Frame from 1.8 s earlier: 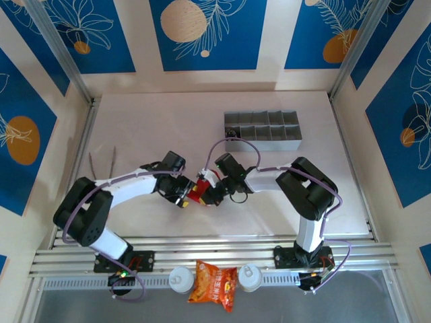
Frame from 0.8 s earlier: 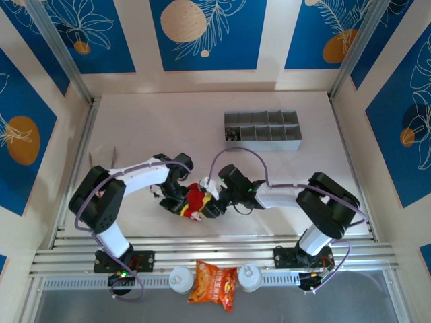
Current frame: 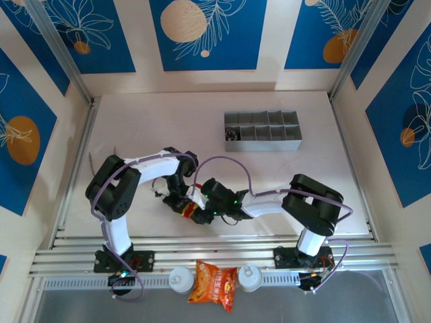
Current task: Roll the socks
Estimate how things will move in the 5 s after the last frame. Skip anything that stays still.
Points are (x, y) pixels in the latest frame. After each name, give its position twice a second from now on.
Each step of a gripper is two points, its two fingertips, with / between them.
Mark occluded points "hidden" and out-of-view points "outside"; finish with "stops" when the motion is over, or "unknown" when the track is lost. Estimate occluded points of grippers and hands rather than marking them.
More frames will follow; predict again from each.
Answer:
red patterned socks: (193, 201) (194, 196) (196, 192) (198, 190) (198, 190) (198, 190) (199, 190) (199, 188) (199, 187) (203, 188) (209, 191)
robot's left gripper: (183, 214)/(183, 214) (180, 212)/(186, 204) (181, 202)/(187, 194) (186, 201)/(188, 198) (186, 200)/(189, 197) (186, 200)/(189, 197) (186, 200)/(189, 197) (186, 198)/(189, 196) (184, 195)/(190, 190) (174, 187)/(185, 174) (186, 195)/(196, 183)
robot's right gripper: (192, 215)/(195, 209) (195, 206)/(195, 206) (198, 201)/(198, 201) (198, 201)/(199, 201) (198, 206)/(202, 200) (201, 210)/(205, 197) (195, 207)/(197, 195) (194, 202)/(195, 195) (194, 199)/(194, 197) (200, 197)/(201, 196) (208, 197)/(208, 196)

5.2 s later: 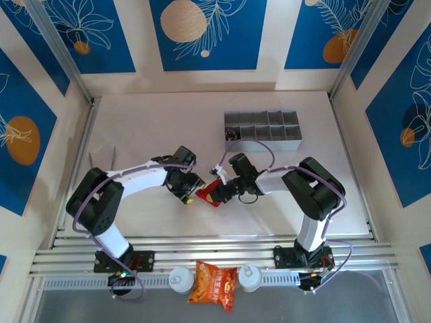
red patterned socks: (211, 192) (204, 198) (196, 203) (195, 205) (196, 206) (199, 207) (204, 207) (209, 205) (212, 205) stops
robot's left gripper: (193, 199)/(202, 189) (201, 198)/(204, 195) (183, 207)/(184, 207) (187, 210)/(187, 210) (187, 210)/(188, 210) (184, 210)/(192, 204) (188, 200)/(195, 194) (195, 207)/(200, 203) (203, 207)/(209, 203) (203, 208)/(204, 207) (206, 207)/(206, 207)
robot's right gripper: (208, 198)/(208, 198) (208, 199)/(209, 199) (192, 207)/(194, 201) (196, 220)/(200, 208) (198, 214)/(200, 210) (202, 213)/(203, 213) (207, 210)/(207, 210) (209, 209)/(209, 209) (211, 209)/(211, 209) (208, 211)/(214, 206) (208, 218)/(215, 203)

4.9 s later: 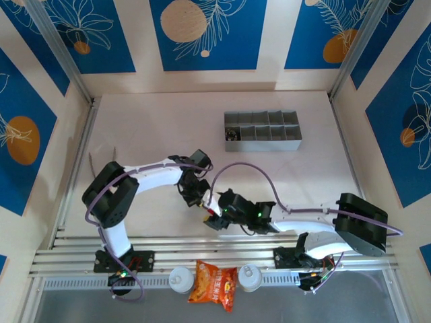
red patterned socks: (213, 205) (213, 204) (213, 204) (216, 204) (220, 204) (221, 204) (196, 207) (193, 212) (195, 213) hidden hidden
robot's left gripper: (205, 207)/(205, 207) (206, 207)/(206, 207) (202, 204)/(204, 203) (191, 201)/(203, 192) (205, 207)/(217, 199) (218, 203)/(219, 203) (187, 208)/(187, 208) (186, 214)/(186, 213) (187, 214)/(187, 213) (187, 213)/(187, 213) (185, 211)/(188, 208)
robot's right gripper: (207, 216)/(214, 201) (210, 213)/(214, 203) (210, 207)/(211, 206) (213, 208)/(215, 207) (219, 205)/(220, 205) (219, 206)/(220, 206) (192, 210)/(194, 208) (195, 221)/(199, 209) (196, 220)/(200, 207) (195, 219)/(198, 208) (197, 212)/(197, 212)

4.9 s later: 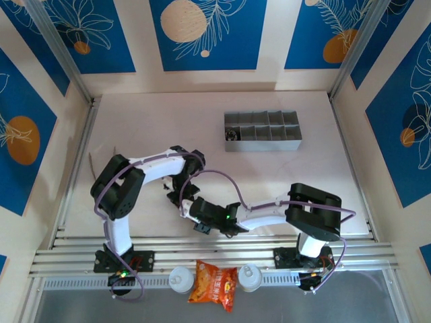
red patterned socks: hidden hidden (198, 203) (202, 203) (204, 203) (205, 203) hidden hidden (239, 145) (243, 139) (246, 135)
robot's left gripper: (186, 212)/(187, 212) (180, 202)/(193, 189) (186, 207)/(192, 200) (197, 204)/(202, 198) (199, 204)/(203, 201) (199, 205)/(204, 202) (199, 203)/(203, 201) (195, 186)/(208, 175) (183, 159)/(196, 146) (144, 152)/(162, 143) (139, 161)/(158, 152)
robot's right gripper: (196, 214)/(196, 214) (200, 209)/(200, 209) (203, 206)/(203, 206) (206, 205)/(206, 205) (211, 213)/(218, 204) (208, 215)/(216, 202) (207, 205)/(208, 203) (214, 202)/(215, 200) (241, 152)/(243, 152) (249, 129)/(251, 130) (249, 133)/(251, 134)

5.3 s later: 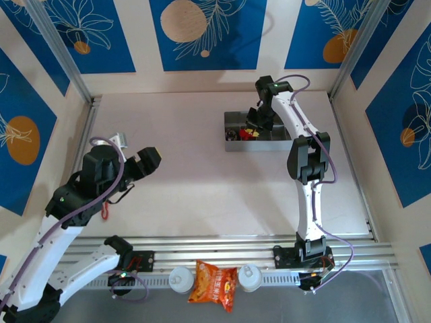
robot's left gripper: (138, 161)/(157, 152) (138, 162)/(157, 152) (138, 162)/(157, 152) (138, 162)/(157, 152) (138, 162)/(157, 152) (138, 162)/(156, 152) (138, 162)/(156, 152) (137, 165)/(159, 153) (97, 185)/(125, 171) (107, 183)/(133, 179) (111, 167)/(135, 162)
robot's right gripper: (250, 133)/(252, 133) (251, 133)/(253, 134) (250, 134)/(252, 136) (247, 130)/(254, 135) (253, 123)/(256, 124) (253, 134)/(253, 135) (249, 129)/(250, 130) (254, 109)/(274, 121) (285, 162)/(311, 167) (273, 167)/(296, 167) (274, 153)/(295, 153)

